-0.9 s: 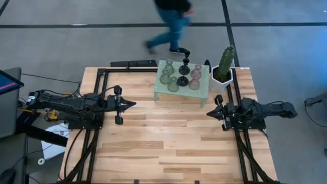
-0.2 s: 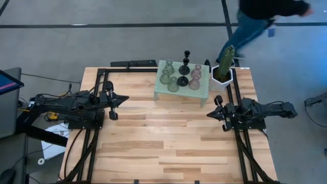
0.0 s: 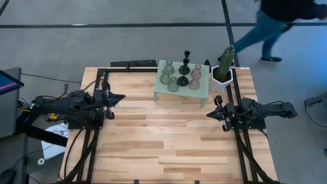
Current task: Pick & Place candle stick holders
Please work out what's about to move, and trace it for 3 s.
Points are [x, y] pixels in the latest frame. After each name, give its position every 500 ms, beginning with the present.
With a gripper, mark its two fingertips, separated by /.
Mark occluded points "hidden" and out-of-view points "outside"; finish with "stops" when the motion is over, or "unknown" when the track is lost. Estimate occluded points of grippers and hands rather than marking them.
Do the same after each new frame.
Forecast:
robot's left gripper: [126, 96]/[126, 96] [122, 97]/[122, 98] [128, 104]/[128, 104] [131, 113]/[131, 113] [131, 114]/[131, 114] [132, 115]/[132, 115] [133, 117]/[133, 117]

